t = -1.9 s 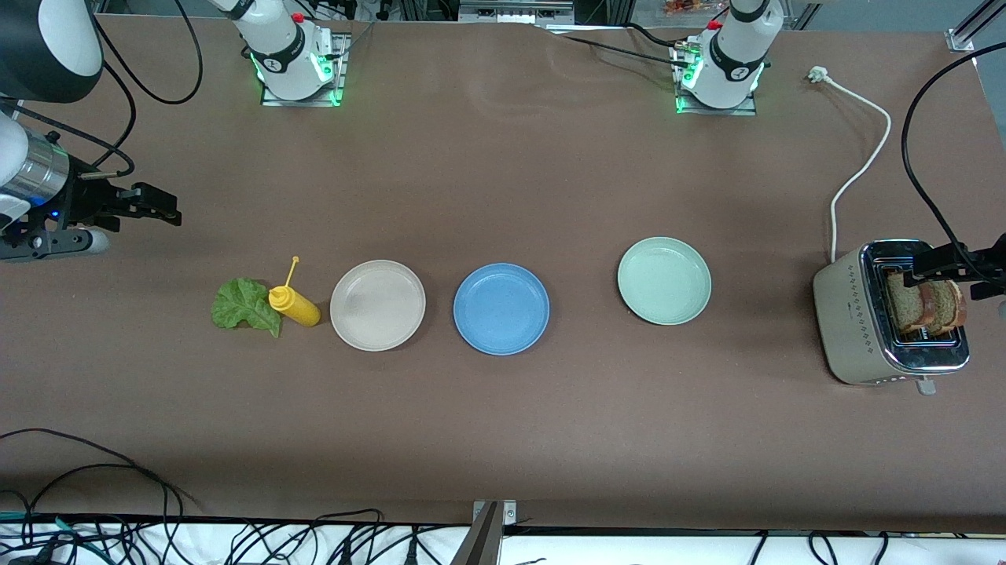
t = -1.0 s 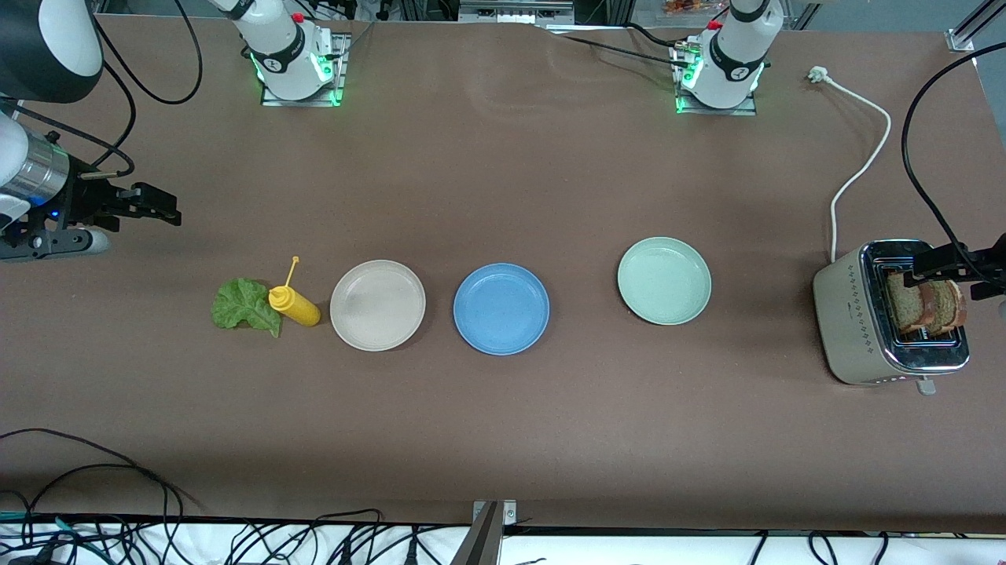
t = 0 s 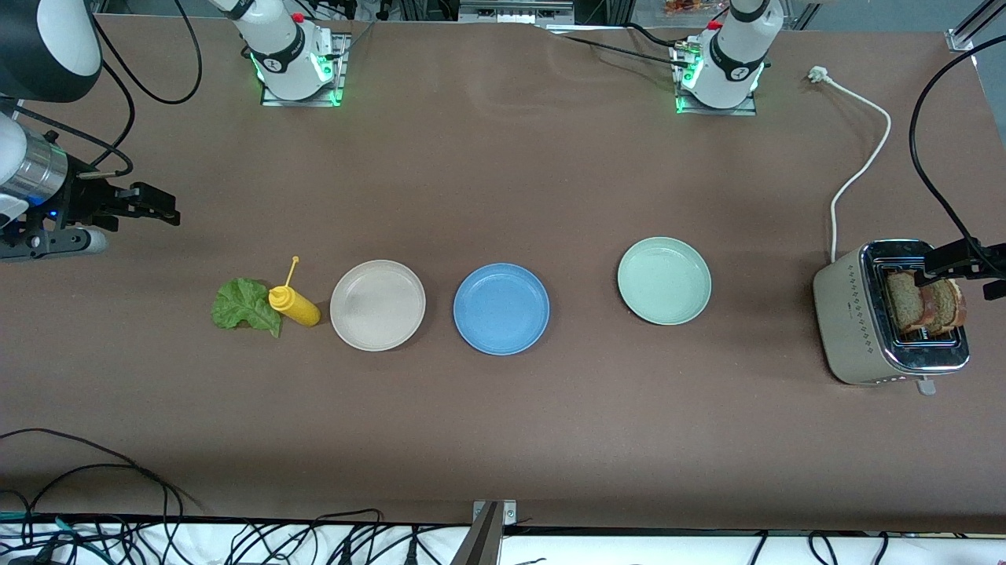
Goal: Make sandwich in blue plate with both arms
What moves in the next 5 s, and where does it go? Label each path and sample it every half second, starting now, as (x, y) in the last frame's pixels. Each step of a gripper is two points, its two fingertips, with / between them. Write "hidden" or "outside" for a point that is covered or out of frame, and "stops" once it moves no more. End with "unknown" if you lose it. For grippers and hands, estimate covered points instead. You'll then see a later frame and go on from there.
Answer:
robot's left gripper: (917, 280)/(982, 292) (925, 276)/(991, 288) (922, 265)/(993, 274) (887, 231)/(956, 239) (849, 212)/(916, 219) (847, 209)/(913, 215) (856, 212)/(921, 215) (863, 221)/(928, 223) (865, 223)/(930, 225) (891, 228)/(955, 228) (933, 252)/(988, 245)
robot's right gripper: (118, 225)/(175, 220) (117, 225)/(174, 220) (116, 225)/(173, 220) (115, 225)/(173, 220) (115, 225)/(172, 220) (115, 225)/(172, 220) (107, 224)/(166, 218) (101, 222)/(161, 216) stops

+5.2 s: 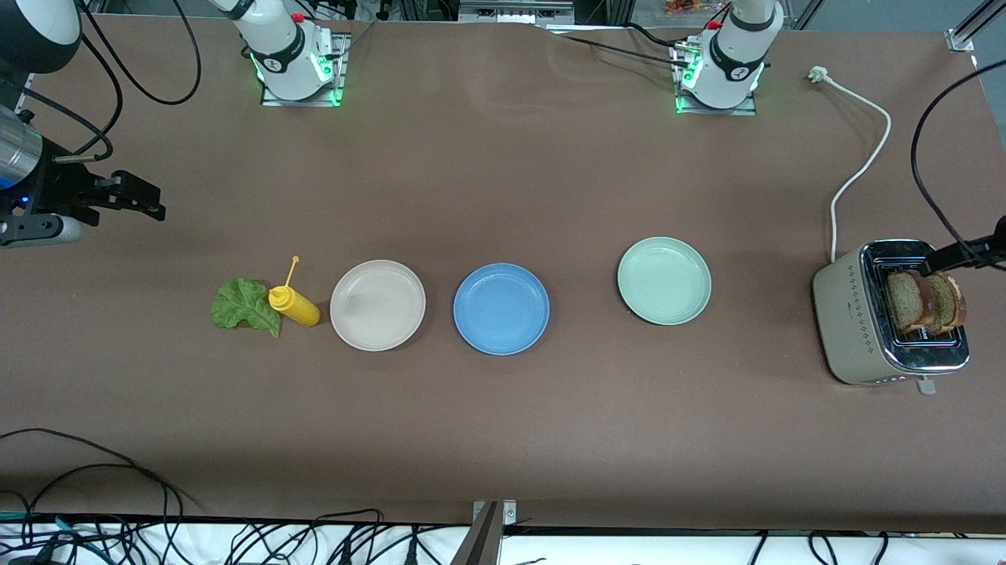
slice of toast: (899, 303) (899, 303) (902, 303) (909, 304) (941, 299) (976, 287) (959, 276) (911, 281) (829, 285) (775, 284) (700, 278)
robot's left gripper: (923, 269)/(973, 261) (901, 301)/(941, 293) (911, 299)/(927, 296) (923, 300)/(929, 300) (971, 292)/(976, 292) outside (989, 254)/(995, 254) (931, 260)/(937, 261) (845, 267)/(850, 268) (793, 265)/(799, 267) (721, 258)/(726, 259)

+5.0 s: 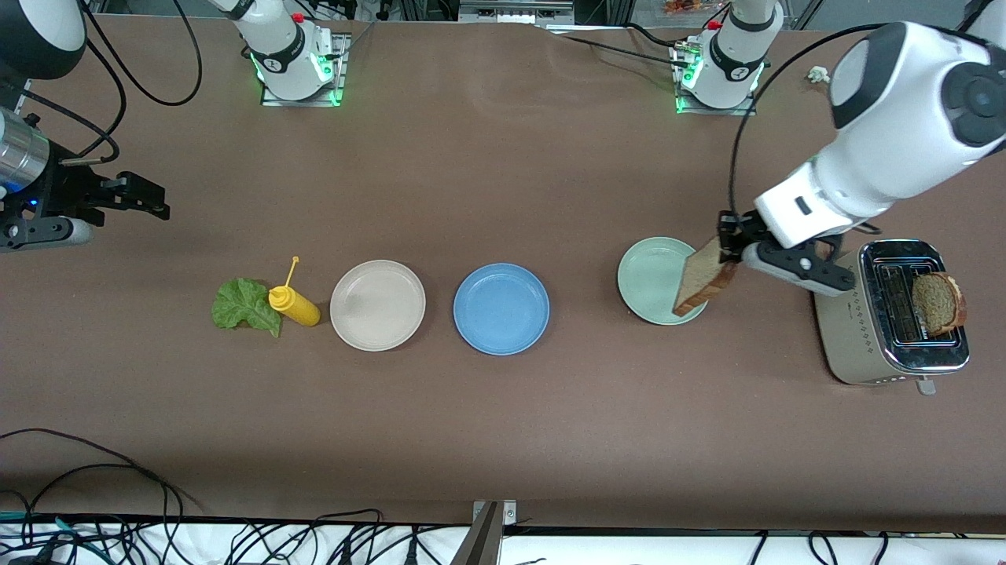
slice of toast: (704, 278) (617, 278) (548, 275) (504, 282) (495, 297) (498, 305) (506, 309) stops
robot's left gripper: (725, 258)/(730, 260) (628, 256)/(633, 258) (560, 260)/(564, 261) (512, 270)/(516, 271) (506, 287)/(510, 288) (502, 295)/(513, 296) (513, 312)/(548, 313) (552, 304)/(598, 304) (642, 291)/(696, 285) (711, 293)/(769, 283) (747, 283)/(809, 273)
robot's right gripper: (104, 220)/(164, 214) (104, 217)/(163, 211) (103, 217)/(163, 211) (105, 217)/(165, 211) (109, 217)/(169, 210) (117, 218)/(177, 209) (103, 218)/(162, 212) (101, 227)/(157, 218) (100, 265)/(151, 254) (141, 307)/(185, 297) (173, 316)/(214, 307)

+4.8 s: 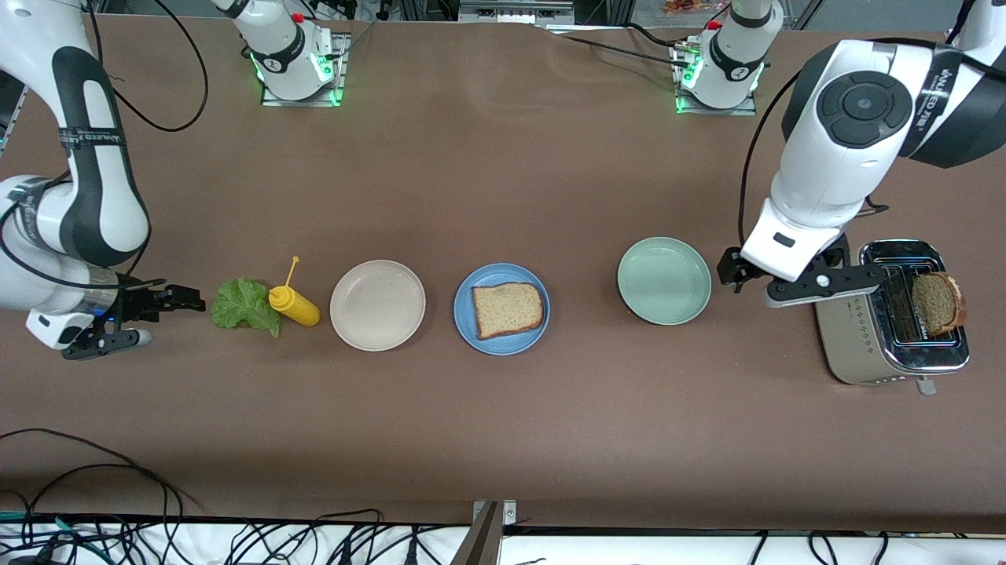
green lettuce leaf: (245, 306) (245, 306) (245, 306) (245, 306) (248, 307) (247, 309) (242, 306) (213, 294) (192, 282) (244, 277) (324, 258)
robot's left gripper: (736, 286)/(796, 276) (762, 281)/(824, 272) (785, 275)/(848, 266) (788, 273)/(851, 264) (788, 273)/(852, 264) (788, 273)/(852, 264) (789, 273)/(852, 264) (792, 273)/(855, 264) (801, 261)/(863, 254) (873, 205)/(935, 205) (896, 204)/(955, 203)
robot's right gripper: (157, 316)/(200, 306) (190, 311)/(230, 303) (211, 307)/(250, 299) (214, 309)/(251, 301) (219, 311)/(255, 303) (229, 313)/(248, 309) (232, 309)/(238, 307) (200, 295)/(205, 294) (179, 285)/(184, 283) (234, 279)/(240, 278) (305, 259)/(311, 259)

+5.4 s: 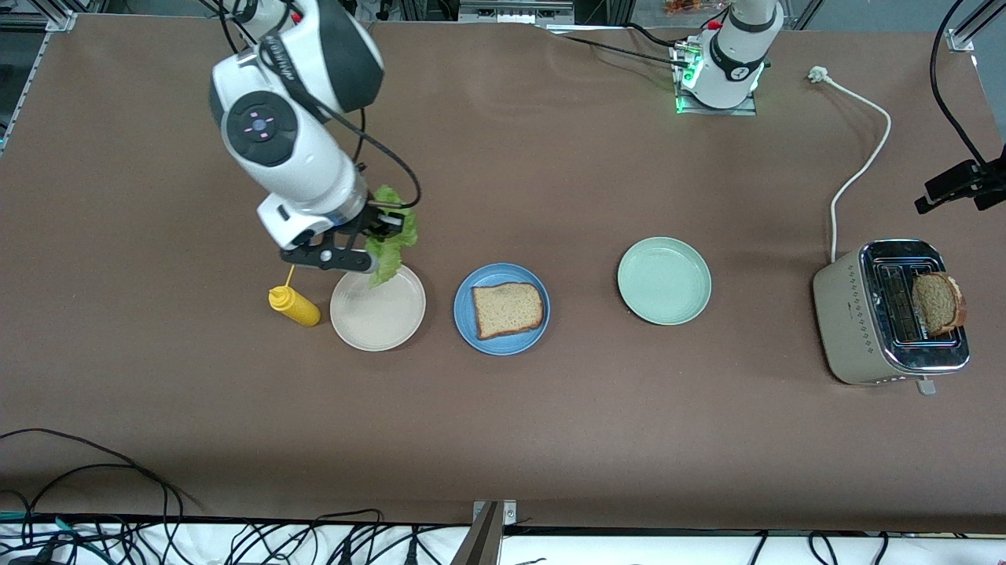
green lettuce leaf: (391, 234) (449, 238) (466, 257) (482, 277) (493, 290) (499, 295) (505, 300) (500, 304) stops
robot's left gripper: (919, 208)/(974, 205) (904, 214)/(960, 213) (905, 218)/(963, 218) (903, 220)/(960, 220) (902, 220)/(960, 220) (902, 220)/(960, 220) (902, 220)/(959, 220) stops
robot's right gripper: (373, 236)/(379, 236) (432, 237)/(438, 239) (459, 259)/(464, 261) (481, 274)/(486, 276) (486, 284)/(490, 287) (494, 285)/(498, 288) (486, 281)/(504, 295) (476, 276)/(509, 302) (439, 287)/(479, 306) (358, 303)/(409, 303) (273, 315)/(325, 301)

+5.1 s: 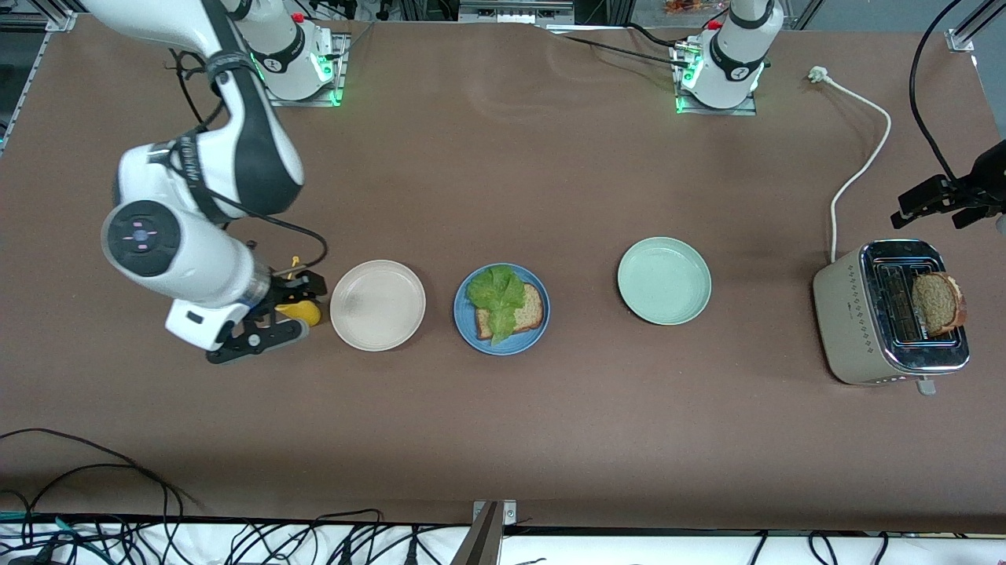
yellow mustard bottle: (294, 304) (294, 304) (294, 304) (294, 304) (294, 304) (294, 304) (294, 304) (295, 311) (295, 318) (294, 326) (291, 331)
robot's left gripper: (895, 222)/(952, 222) (899, 222)/(956, 222) (925, 221)/(984, 218) (949, 226)/outside (936, 235)/(996, 235) (941, 234)/(1000, 233) (937, 241)/(993, 239) (929, 246)/(982, 241) (928, 260)/(979, 254) (924, 288)/(964, 285) (945, 301)/(960, 300)
robot's right gripper: (263, 315)/(315, 299) (212, 328)/(254, 291) (221, 335)/(241, 289) (230, 336)/(236, 289) (243, 330)/(242, 285) (270, 329)/(268, 287) (292, 333)/(291, 293) (302, 339)/(303, 299) (310, 333)/(310, 312) (302, 343)/(303, 328) (294, 334)/(296, 322)

